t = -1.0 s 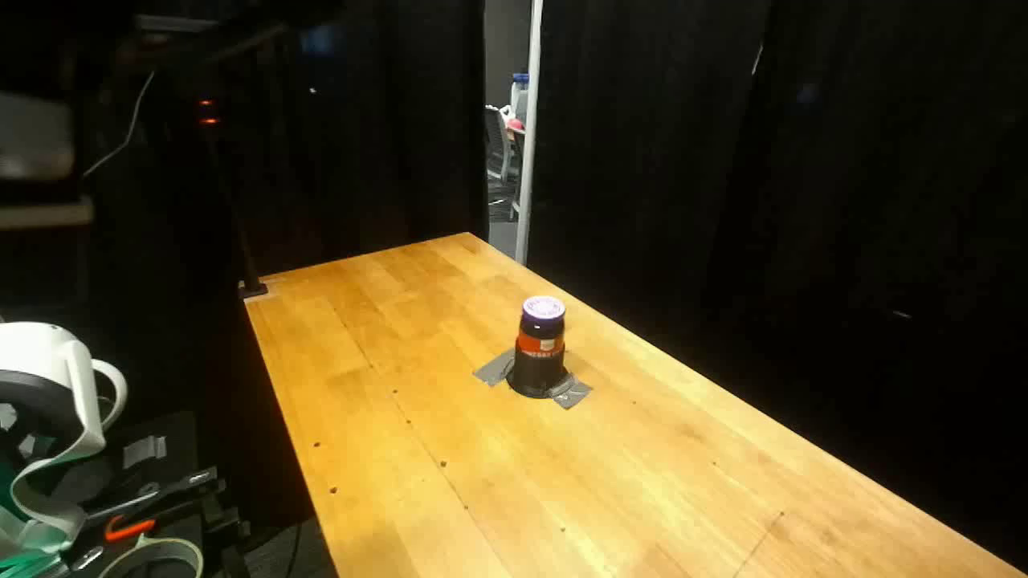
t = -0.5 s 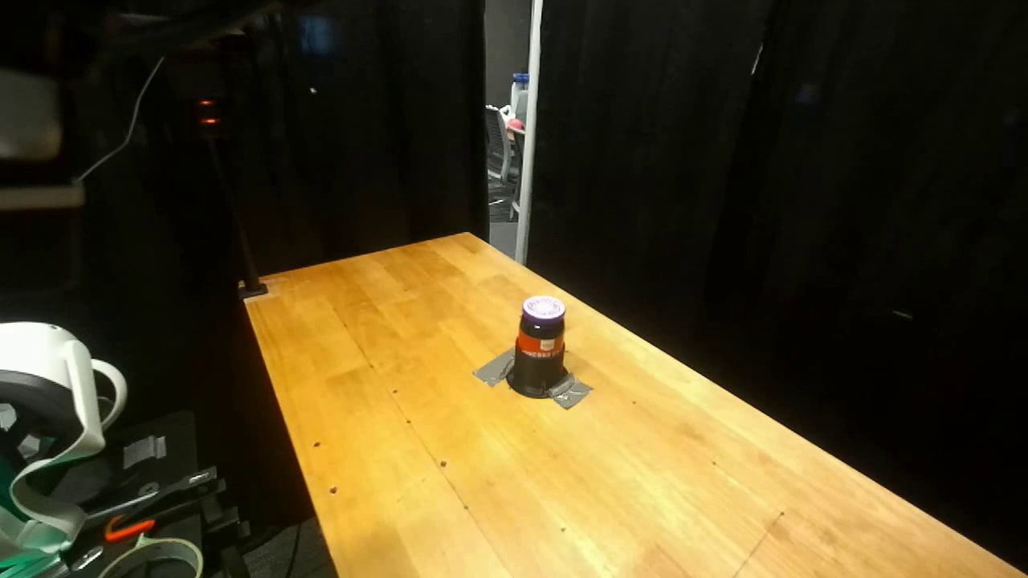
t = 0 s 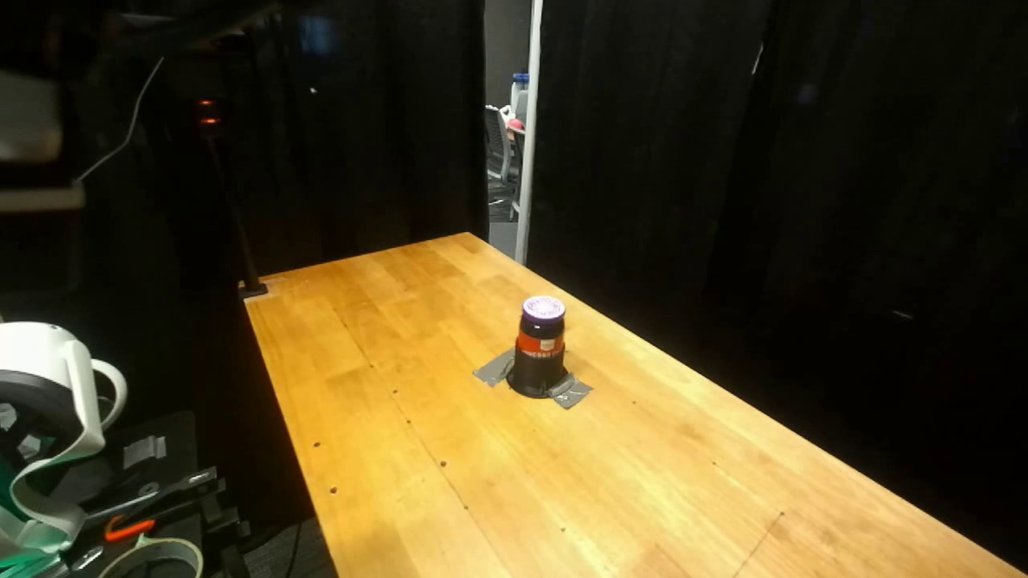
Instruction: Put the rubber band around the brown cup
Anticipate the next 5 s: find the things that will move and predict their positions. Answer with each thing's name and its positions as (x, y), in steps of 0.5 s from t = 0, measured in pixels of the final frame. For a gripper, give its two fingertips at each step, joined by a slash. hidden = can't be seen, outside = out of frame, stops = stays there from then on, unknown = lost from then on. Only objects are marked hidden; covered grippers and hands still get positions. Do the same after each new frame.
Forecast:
rubber band: (19, 201) (296, 100) (443, 133) (527, 200) (568, 253) (566, 276) (563, 298) (555, 308) (538, 305) (529, 311) (524, 318)
gripper: outside (369, 139)/(251, 133) (490, 163)/(403, 154) (565, 221)/(508, 212) (598, 273)/(548, 262) (596, 299)/(552, 282) (586, 323)/(547, 301) (576, 334)/(537, 310) (550, 330)/(513, 302) (545, 338)/(508, 311) (532, 340)/(507, 324)

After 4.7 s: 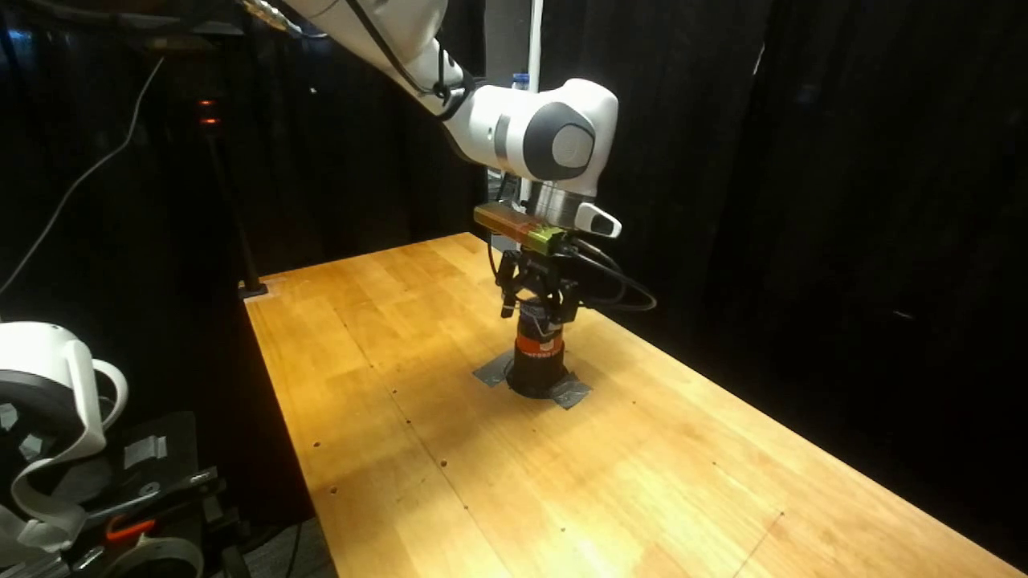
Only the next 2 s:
gripper: (543, 342)/(507, 317) (520, 335)/(505, 326) (510, 329)/(507, 327) (521, 319)/(516, 317) (516, 314)/(512, 312)

